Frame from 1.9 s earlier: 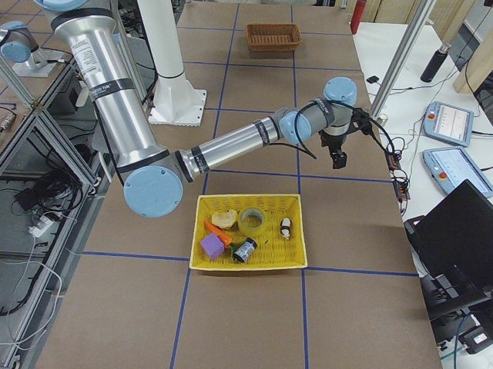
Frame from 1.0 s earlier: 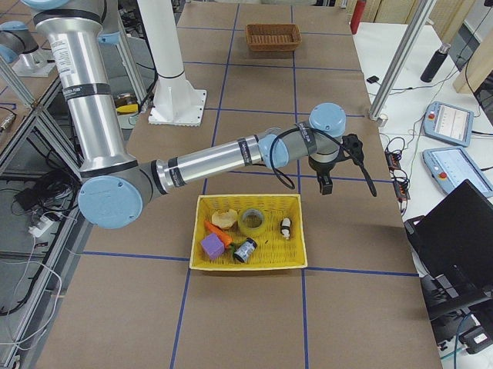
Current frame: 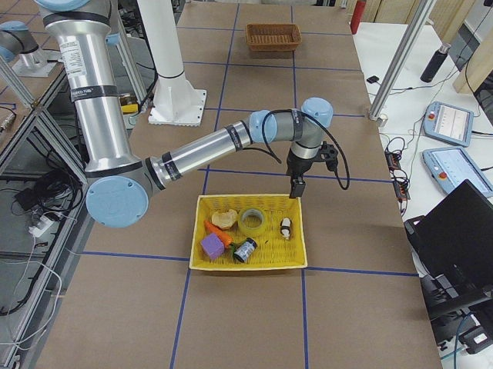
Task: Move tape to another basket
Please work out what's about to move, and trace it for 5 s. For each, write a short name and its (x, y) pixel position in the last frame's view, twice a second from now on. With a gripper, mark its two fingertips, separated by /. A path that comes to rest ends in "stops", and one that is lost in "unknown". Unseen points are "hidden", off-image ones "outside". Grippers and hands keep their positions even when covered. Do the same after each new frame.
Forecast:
yellow tape roll: (252, 221) (252, 221) (252, 222) (252, 222) (252, 222) (250, 223) (251, 216) (263, 172) (273, 125) (265, 93) (258, 63)
robot's left gripper: outside/(278, 4) outside/(278, 3) outside/(277, 2) outside/(277, 1) outside/(276, 1) outside/(275, 1) outside/(275, 1) outside/(274, 2) outside/(273, 3) (276, 2)/(274, 2) (274, 6)/(274, 4)
robot's right gripper: (289, 176)/(292, 197) (281, 177)/(283, 198) (262, 205)/(270, 226) (249, 209)/(260, 228) (249, 218)/(261, 237) (253, 226)/(260, 238) (258, 225)/(260, 230) (270, 189)/(271, 194) (272, 139)/(272, 144) (265, 94)/(265, 99) (256, 73)/(256, 78)

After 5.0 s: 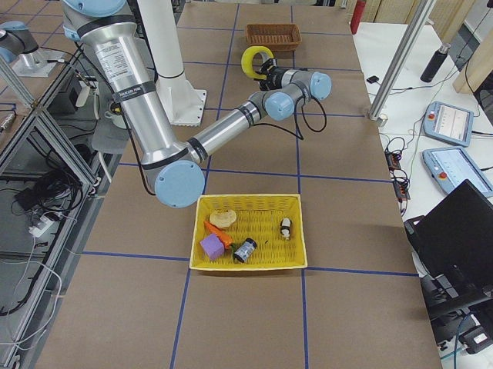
yellow tape roll: (257, 62) (269, 59) (281, 55) (289, 44) (293, 31) (295, 25) (294, 24) (290, 23) (288, 23) stops
robot's left gripper: (274, 7)/(274, 4) (273, 13)/(274, 9) (275, 16)/(275, 12) (276, 16)/(276, 12) (276, 17)/(277, 13) (280, 16)/(282, 11) (281, 21)/(285, 14) (280, 25)/(287, 11) (278, 20)/(287, 3) (276, 22)/(285, 4) (278, 19)/(284, 9)
robot's right gripper: (256, 72)/(255, 78) (263, 66)/(262, 71) (279, 68)/(279, 73) (286, 54)/(285, 60) (289, 38)/(288, 43) (292, 32)/(291, 37) (289, 29)/(288, 34) (286, 30)/(284, 34) (284, 30)/(283, 34) stops

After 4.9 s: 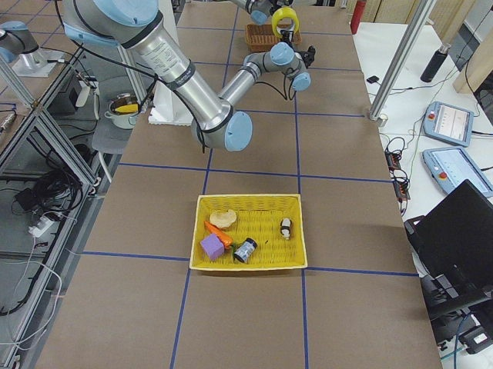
robot's left gripper: (278, 21)/(284, 7) (280, 16)/(283, 11) (278, 16)/(280, 11) (276, 14)/(278, 10) (278, 12)/(280, 8) (280, 20)/(281, 17) (278, 22)/(278, 22) stops
robot's right gripper: (282, 30)/(280, 34) (282, 29)/(281, 34) (285, 21)/(281, 37) (285, 30)/(280, 49) (285, 45)/(282, 65) (287, 62)/(286, 84) (289, 77)/(290, 101) (288, 92)/(291, 116) (288, 102)/(289, 127) (289, 113)/(288, 136) (294, 137)/(296, 159)

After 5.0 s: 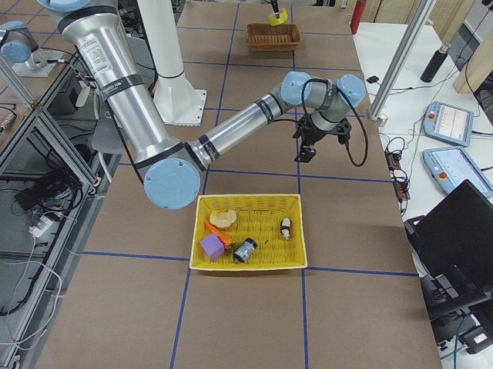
yellow tape roll: (278, 17) (274, 23) (270, 29) (267, 35) stops
robot's left gripper: (275, 22)/(275, 23) (269, 26)/(270, 27) (265, 35)/(265, 36) (264, 40)/(265, 41) (266, 39)/(267, 44) (271, 26)/(271, 32) (276, 17)/(274, 23) (279, 8)/(275, 14) (277, 5)/(274, 11) stops
robot's right gripper: (294, 138)/(296, 159) (296, 150)/(300, 171) (296, 161)/(302, 182) (297, 163)/(302, 184) (297, 163)/(302, 184) (297, 172)/(304, 193) (287, 197)/(294, 219) (275, 211)/(283, 234) (269, 215)/(278, 238) (265, 216)/(274, 240) (265, 216)/(273, 240)

